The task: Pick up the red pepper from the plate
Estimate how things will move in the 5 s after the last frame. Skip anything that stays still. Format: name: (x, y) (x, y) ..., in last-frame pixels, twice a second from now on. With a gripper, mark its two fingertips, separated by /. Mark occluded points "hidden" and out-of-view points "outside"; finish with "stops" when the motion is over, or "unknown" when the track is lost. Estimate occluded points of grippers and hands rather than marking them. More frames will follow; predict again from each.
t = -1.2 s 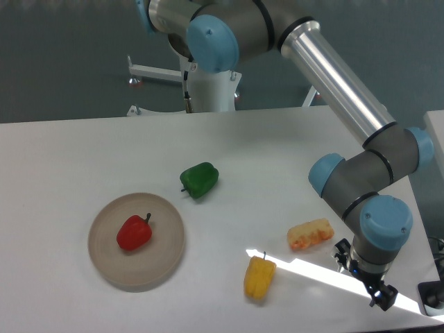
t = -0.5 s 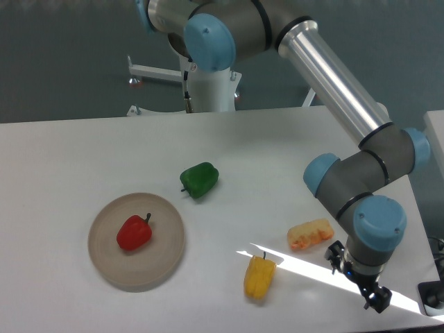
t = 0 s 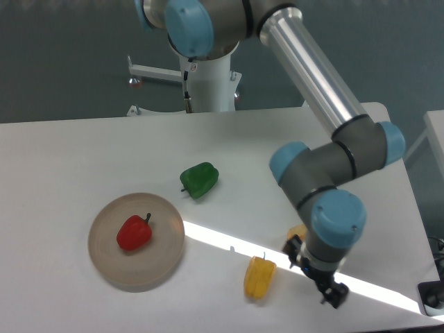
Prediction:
red pepper: (134, 233) (134, 233) (134, 233) (134, 233) (134, 233) (134, 233) (134, 233) (134, 233) (133, 233) (139, 233) (179, 228)
gripper: (319, 298)/(289, 266) (239, 261)/(211, 231) (178, 239)/(152, 211) (155, 243)/(132, 215) (146, 237)/(124, 209) (146, 239)/(123, 212) (146, 241)/(124, 214) (146, 242)/(125, 215) (143, 238)/(128, 220) (142, 238)/(129, 221) (191, 233)/(176, 215)

